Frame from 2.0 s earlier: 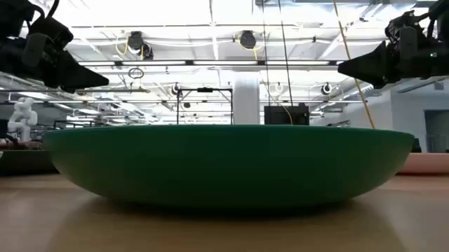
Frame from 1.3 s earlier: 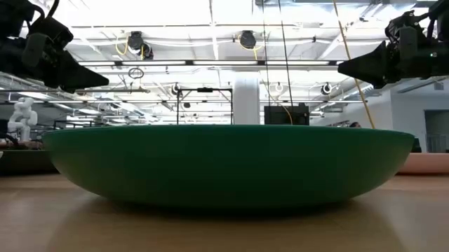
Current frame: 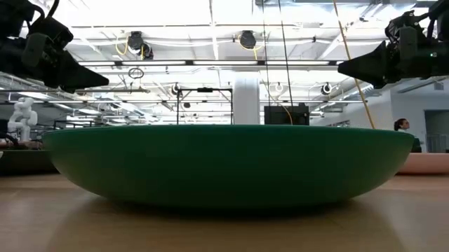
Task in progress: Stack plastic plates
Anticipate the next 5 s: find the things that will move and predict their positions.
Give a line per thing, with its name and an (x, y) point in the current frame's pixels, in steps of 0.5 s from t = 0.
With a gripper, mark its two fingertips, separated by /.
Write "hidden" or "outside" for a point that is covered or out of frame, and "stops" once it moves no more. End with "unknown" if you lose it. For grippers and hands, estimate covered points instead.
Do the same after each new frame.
robot's left gripper: (108, 82)/(107, 81) (108, 82)/(107, 81) (108, 81)/(107, 81) (112, 62)/(111, 61) (106, 17)/(106, 15) (107, 20)/(106, 17) (106, 17)/(105, 15) (105, 16)/(104, 15) (103, 13)/(103, 12) stops
robot's right gripper: (339, 78)/(339, 80) (339, 78)/(339, 80) (339, 78)/(339, 80) (342, 63)/(340, 70) (333, 40)/(329, 49) (291, 41)/(290, 49) (233, 54)/(234, 60) (205, 66)/(207, 70) (197, 70)/(200, 74) (195, 62)/(197, 67) (174, 73)/(178, 78)

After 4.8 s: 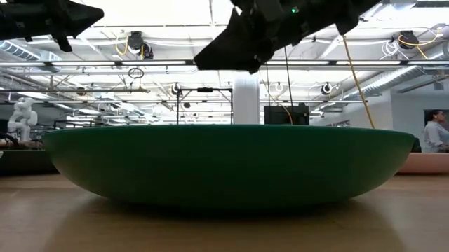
green plastic plate: (229, 167) (229, 167) (229, 167) (229, 167) (229, 167) (229, 167) (227, 167) (211, 161) (192, 154) (195, 130) (226, 142)
robot's right gripper: (191, 62)/(194, 67) (197, 101)/(203, 105) (270, 118)/(278, 123) (273, 122)/(278, 125) (275, 126)/(285, 129) (271, 145)/(286, 147) (271, 152)/(278, 153) (273, 151)/(274, 151) (254, 101)/(254, 101) (238, 91)/(238, 91) (241, 97)/(241, 97)

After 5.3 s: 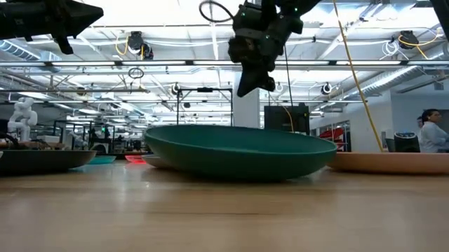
green plastic plate: (240, 153) (250, 155) (239, 144) (230, 140) (222, 144) (215, 147) (213, 149) stops
robot's right gripper: (237, 96)/(237, 96) (226, 136)/(226, 136) (223, 136)/(223, 136) (205, 125)/(205, 125) (203, 153)/(203, 153) (191, 154)/(191, 154) (185, 131)/(185, 131) (155, 90)/(156, 91) (136, 74)/(139, 77) (231, 127)/(234, 132) (326, 135)/(328, 133)

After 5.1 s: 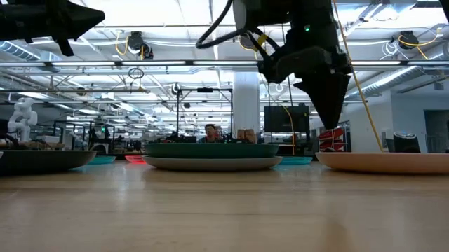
pink plastic plate: (391, 163) (391, 163) (391, 163) (391, 163) (373, 144) (352, 120) (316, 99) (224, 88) (205, 120) (208, 131) (209, 141)
robot's right gripper: (331, 130)/(333, 129) (357, 152)/(361, 145) (362, 141)/(367, 135) (347, 160)/(354, 154) (352, 165)/(353, 164) (377, 130)/(377, 130) (307, 94)/(307, 94) (211, 75)/(211, 75) (205, 121)/(205, 121) (211, 129)/(211, 128) (215, 132)/(216, 128)

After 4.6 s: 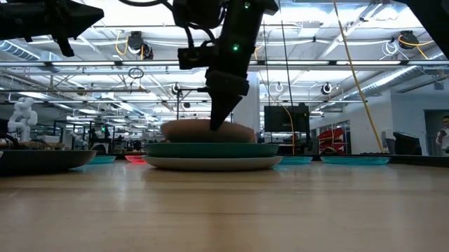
pink plastic plate: (208, 133) (209, 143) hidden hidden hidden hidden hidden hidden hidden hidden hidden
black plastic plate: (27, 162) (27, 162) (27, 162) (27, 162) (27, 162) (27, 162) (27, 162) (28, 162) (32, 162) (37, 162) (55, 163)
robot's left gripper: (103, 13)/(103, 11) (103, 13)/(103, 11) (105, 19)/(105, 16) (113, 38)/(113, 36) (125, 62)/(125, 59) (105, 73)/(106, 71) (46, 99)/(47, 99) (57, 121)/(58, 122) (64, 149)/(66, 150) (81, 164)/(82, 164) (98, 153)/(99, 152)
robot's right gripper: (213, 130)/(213, 128) (217, 133)/(218, 129) (228, 111)/(227, 107) (252, 73)/(251, 73) (275, 38)/(273, 41) (276, 35)/(274, 39) (276, 34)/(273, 38) (278, 39)/(276, 42) stops

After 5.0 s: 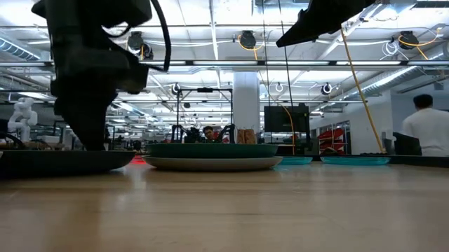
green plastic plate: (211, 152) (211, 152) (211, 152) (211, 152) (211, 152) (211, 152) (211, 152) (211, 152) (215, 152) (223, 152) (228, 152)
black plastic plate: (55, 163) (55, 163) (55, 163) (55, 163) (55, 163) (55, 163) (55, 163) (58, 163) (70, 162) (97, 141) (137, 112)
robot's left gripper: (98, 153)/(99, 152) (87, 113)/(87, 113) (58, 130)/(59, 129) (48, 134)/(49, 134) (50, 137)/(61, 138) (56, 146)/(66, 147) (56, 154)/(65, 157) (60, 157)/(68, 160) (63, 158)/(65, 159) (72, 139)/(73, 139) (117, 89)/(117, 89)

